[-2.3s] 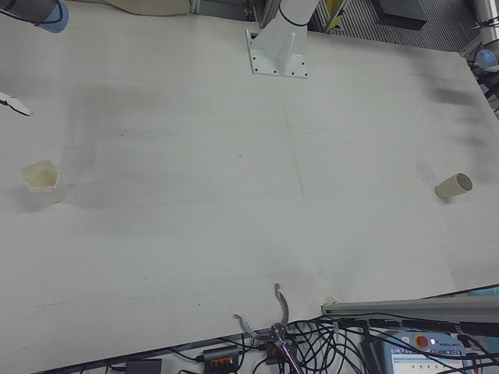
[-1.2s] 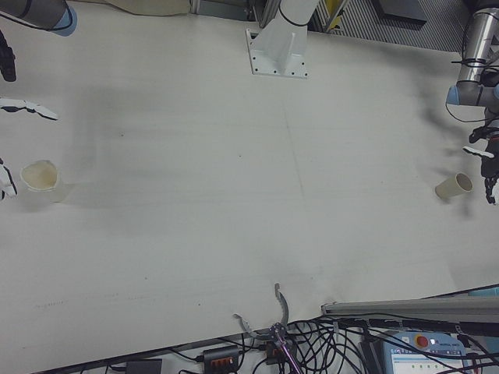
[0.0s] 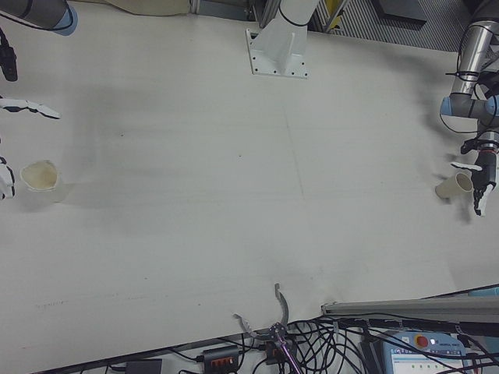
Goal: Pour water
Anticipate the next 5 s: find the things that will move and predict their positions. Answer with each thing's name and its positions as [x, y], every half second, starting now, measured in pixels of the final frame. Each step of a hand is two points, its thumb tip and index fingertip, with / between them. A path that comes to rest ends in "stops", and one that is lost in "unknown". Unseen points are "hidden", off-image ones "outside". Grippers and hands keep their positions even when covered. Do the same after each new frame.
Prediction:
left robot hand: [60, 117]/[12, 196] [60, 115]/[12, 187] [59, 114]/[11, 184] [58, 114]/[10, 183] outside outside outside outside outside outside [59, 168]/[44, 215]
right robot hand: [451, 164]/[480, 213] [443, 169]/[473, 214] [439, 171]/[465, 206] [439, 172]/[458, 192] [442, 173]/[461, 191] [446, 175]/[464, 190] stops

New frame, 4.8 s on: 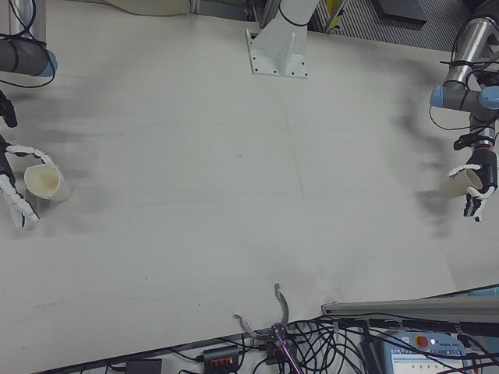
cream cup with crumpled rim: [48, 183] [52, 180] [57, 176] [101, 152] [149, 125] [199, 119] [251, 125] [255, 120] [162, 92] [69, 65] hidden
beige cup with round rim: [461, 183] [457, 183] [454, 184] [413, 180] [369, 177] [339, 170] [319, 162] [320, 158] [366, 161] [412, 165] [438, 167]
left robot hand: [56, 167]/[38, 221] [65, 170]/[54, 205] [73, 173]/[71, 190] [111, 146]/[134, 176] [151, 116]/[201, 161] [202, 110]/[254, 152] [261, 118]/[299, 146] [271, 118]/[298, 137] [182, 101]/[201, 118] [93, 85]/[105, 100] outside
right robot hand: [448, 175]/[468, 189] [445, 175]/[464, 189] [442, 175]/[461, 189] [401, 170]/[416, 186] [356, 165]/[369, 182] [328, 158]/[337, 174] [308, 151]/[315, 165] [309, 147]/[316, 160] [354, 150]/[365, 163] [399, 152]/[414, 166] [426, 155]/[441, 168]

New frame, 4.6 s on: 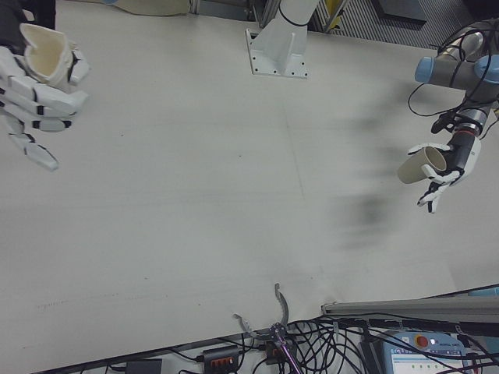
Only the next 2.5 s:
beige cup with round rim: [422, 165] [443, 167] [455, 170] [455, 175] [456, 178] [457, 181]
right robot hand: [409, 153]/[424, 167] [430, 156]/[445, 169] [443, 160]/[458, 172] [443, 165]/[457, 178] [445, 169]/[456, 181] [447, 172]/[456, 185]

